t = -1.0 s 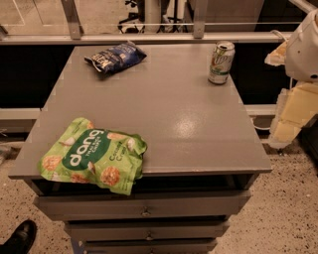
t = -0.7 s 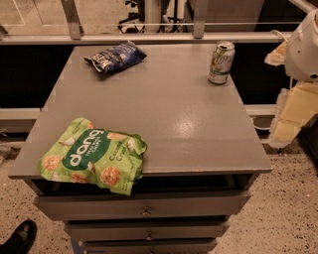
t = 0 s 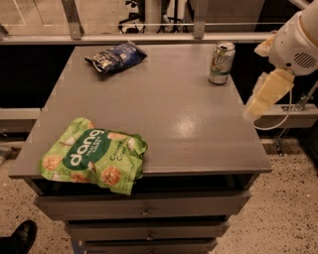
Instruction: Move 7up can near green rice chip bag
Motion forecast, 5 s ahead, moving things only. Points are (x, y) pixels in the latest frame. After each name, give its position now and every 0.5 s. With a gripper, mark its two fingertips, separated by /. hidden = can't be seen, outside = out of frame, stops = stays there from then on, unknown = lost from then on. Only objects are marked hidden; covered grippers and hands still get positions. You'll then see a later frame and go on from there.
7up can: (221, 63) (221, 63) (221, 63) (221, 63) (221, 63) (221, 62) (229, 57) (223, 61) (212, 72) (201, 81) (191, 92)
robot gripper with yellow fingers: (247, 117)/(256, 51) (233, 96)/(252, 45) (214, 78)/(240, 43) (205, 73)/(230, 44) (201, 71)/(222, 46) (210, 64)/(218, 53) (218, 59)/(225, 49) (212, 63)/(219, 53) (201, 75)/(208, 63) (189, 87)/(197, 71) (180, 98)/(187, 81)

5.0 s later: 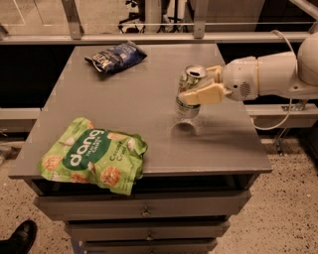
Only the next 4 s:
7up can: (191, 92) (183, 104) (176, 112) (173, 114) stops
robot gripper with yellow fingers: (180, 98)/(187, 81) (173, 110)/(180, 93) (165, 119)/(172, 101) (162, 122)/(169, 103) (160, 123)/(168, 104) (160, 130)/(169, 99) (165, 137)/(175, 91) (179, 129)/(189, 78) (203, 99)/(216, 50)

